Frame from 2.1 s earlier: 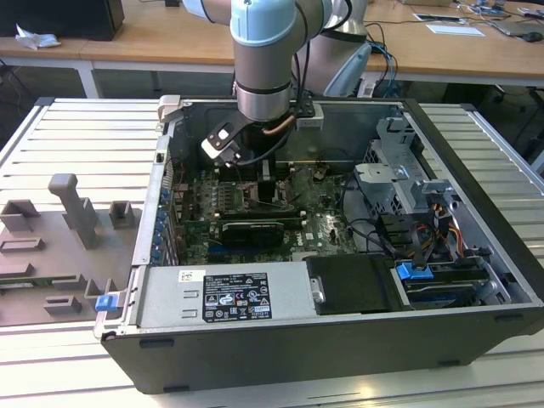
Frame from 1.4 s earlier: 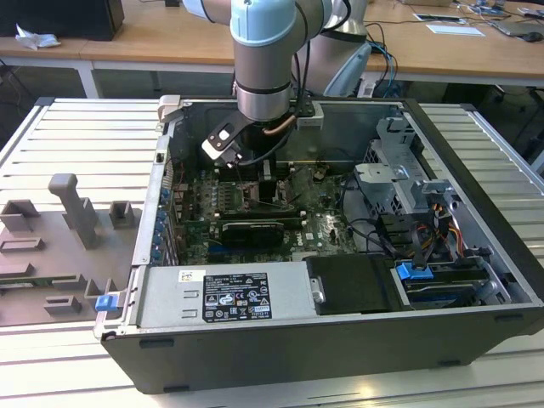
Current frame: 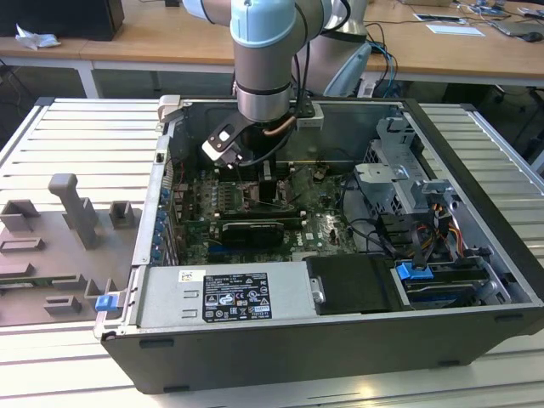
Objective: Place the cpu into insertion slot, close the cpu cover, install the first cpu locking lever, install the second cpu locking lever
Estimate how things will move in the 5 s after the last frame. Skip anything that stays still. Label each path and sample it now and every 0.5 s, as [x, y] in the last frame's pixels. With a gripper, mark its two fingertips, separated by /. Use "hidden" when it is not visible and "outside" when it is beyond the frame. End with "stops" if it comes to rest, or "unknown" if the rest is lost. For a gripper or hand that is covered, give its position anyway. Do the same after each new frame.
gripper: [266, 207]/[264, 188] [266, 204]/[264, 186] [265, 193]/[265, 193] [265, 193]/[265, 192] [266, 192]/[266, 192] [266, 192]/[266, 191] [266, 190]/[266, 190] [266, 188]/[266, 188] [266, 183]/[266, 183] [267, 179]/[267, 179] [267, 173]/[267, 173]

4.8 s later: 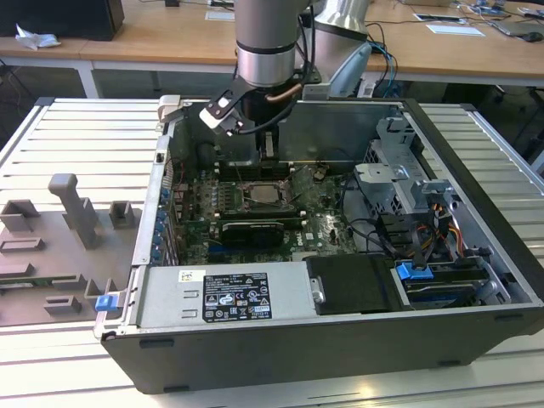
metal CPU socket cover: [300, 183] [300, 183] [300, 183] [300, 183] [300, 183] [300, 183] [300, 183] [300, 183] [296, 182] [292, 181] [287, 180]
gripper: [267, 176]/[267, 176] [268, 171]/[268, 171] [278, 172]/[278, 172] [294, 172]/[294, 171] [305, 171]/[305, 171] [315, 172]/[315, 171] [321, 175]/[321, 174] [321, 178]/[321, 178] [317, 179]/[317, 179] [310, 179]/[310, 179] [304, 180]/[304, 179]

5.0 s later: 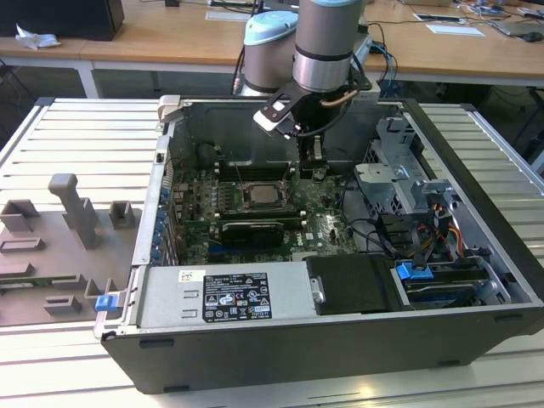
metal CPU socket cover: [287, 180] [282, 183] [277, 185] [272, 188] [267, 190] [266, 192] stops
gripper: [304, 180]/[304, 179] [297, 181]/[297, 181] [290, 182]/[289, 182] [280, 186]/[280, 186] [275, 190]/[274, 190] [271, 194]/[271, 194] [267, 195]/[267, 195] [261, 195]/[261, 195] stops

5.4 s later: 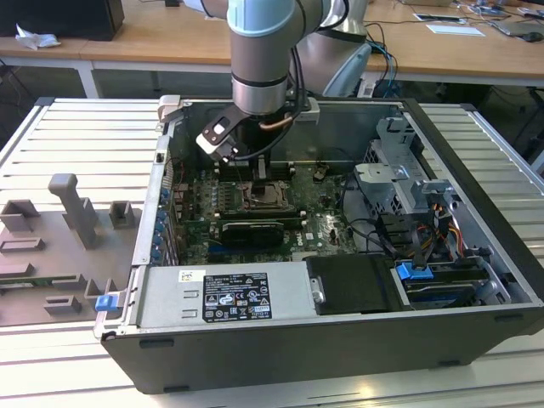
gripper: [259, 195]/[259, 195] [262, 195]/[262, 194] [265, 195]/[265, 194] [266, 194]/[266, 194] [266, 192]/[266, 192] [266, 190]/[266, 189] [266, 189]/[266, 189] [266, 187]/[266, 187] [266, 186]/[266, 186] [267, 181]/[267, 181] [268, 172]/[268, 171]

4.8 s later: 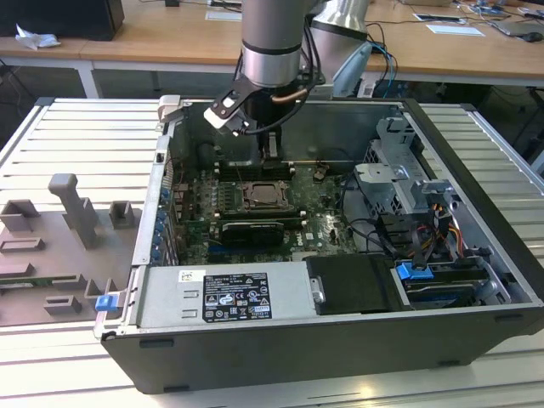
gripper: [267, 176]/[267, 175] [268, 166]/[268, 166] stops

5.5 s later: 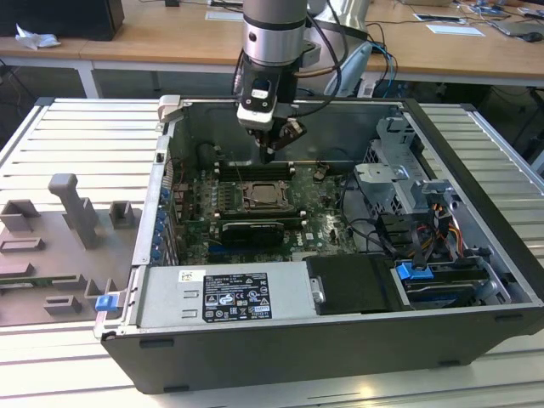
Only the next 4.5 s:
gripper: [266, 164]/[266, 164] [266, 164]/[266, 164] [266, 164]/[265, 164] [265, 164]/[265, 164] [265, 164]/[264, 164] [264, 165]/[264, 165] [263, 166]/[263, 166] [263, 166]/[263, 167] [257, 167]/[256, 168] [246, 169]/[246, 169]

